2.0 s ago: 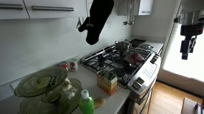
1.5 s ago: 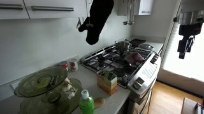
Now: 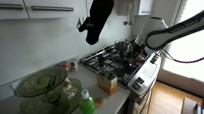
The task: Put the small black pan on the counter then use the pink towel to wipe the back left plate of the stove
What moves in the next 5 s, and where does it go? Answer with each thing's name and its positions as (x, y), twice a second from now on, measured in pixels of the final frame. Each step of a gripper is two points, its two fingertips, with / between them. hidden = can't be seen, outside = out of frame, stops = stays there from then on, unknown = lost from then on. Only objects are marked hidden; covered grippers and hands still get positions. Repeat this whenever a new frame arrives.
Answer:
gripper: (134, 59)/(127, 62) (132, 59)/(126, 62) (123, 61)/(117, 64) (114, 61)/(108, 64) (111, 59)/(105, 61) (111, 58)/(105, 60) (109, 59)/(103, 61) (108, 61)/(101, 63) (106, 63)/(100, 64) (104, 63)/(100, 64) (102, 63)/(101, 63)

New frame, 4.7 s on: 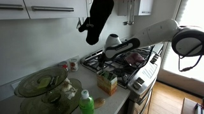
small black pan: (102, 60) (100, 60) (98, 60) (97, 60) (96, 61) stops
gripper: (103, 63)/(100, 64) (102, 63)/(101, 63) (101, 63)/(100, 63) (100, 63)/(99, 63) (99, 64)/(98, 64) (101, 64)/(98, 65) (103, 61)/(96, 63) (104, 58)/(98, 60) (104, 61)/(97, 62) (101, 62)/(98, 62) (99, 61)/(98, 61)

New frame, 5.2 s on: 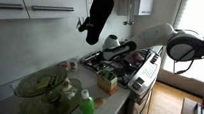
small black pan: (96, 61) (94, 61) (90, 63) (87, 68) (87, 73) (88, 75) stops
gripper: (99, 61)/(98, 61) (97, 61)/(96, 61) (94, 62)/(93, 62) (89, 67)/(89, 67) (91, 72)/(90, 72) (92, 72)/(91, 73) (93, 70)/(89, 72) (101, 56)/(93, 57) (118, 47)/(111, 49) (134, 50)/(127, 53) (139, 56)/(131, 57)

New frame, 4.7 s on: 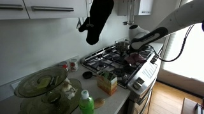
pink towel: (135, 58) (135, 59) (135, 59) (134, 59) (125, 58) (111, 59) (105, 62) (105, 62) (104, 61) (102, 61) (101, 60)
gripper: (138, 54)/(130, 56) (139, 57)/(132, 58) (134, 58)/(131, 58) (130, 57)/(129, 57) (123, 54)/(122, 54) (108, 53)/(107, 53) (101, 56)/(100, 56) (101, 58)/(101, 58) (103, 54)/(103, 54) (105, 52)/(105, 52) (98, 55)/(97, 55)

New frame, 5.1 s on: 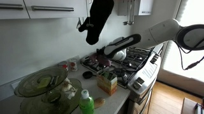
pink towel: (100, 60) (99, 60) (102, 56) (102, 56) (99, 58) (99, 59) (101, 58) (103, 57) (105, 53) (101, 55) (97, 57)
gripper: (97, 55)/(96, 54) (94, 53)/(94, 53) (103, 53)/(103, 53) (106, 49)/(105, 48) (98, 54)/(98, 53) (93, 54)/(92, 54) (100, 57)/(100, 57) (104, 52)/(104, 51) (107, 47)/(107, 47) (101, 52)/(101, 52) (94, 51)/(93, 51)

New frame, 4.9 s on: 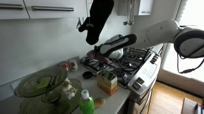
pink towel: (97, 57) (97, 59) (98, 59) (103, 54) (106, 52) (102, 56) (98, 58) (97, 59) (99, 60) (101, 60) (101, 60)
gripper: (95, 52)/(95, 51) (92, 52)/(91, 52) (100, 56)/(99, 55) (105, 51)/(105, 51) (109, 46)/(108, 46) (101, 52)/(101, 52) (94, 54)/(93, 53) (98, 56)/(97, 56) (102, 55)/(101, 55) (105, 53)/(100, 52) (107, 51)/(100, 49)

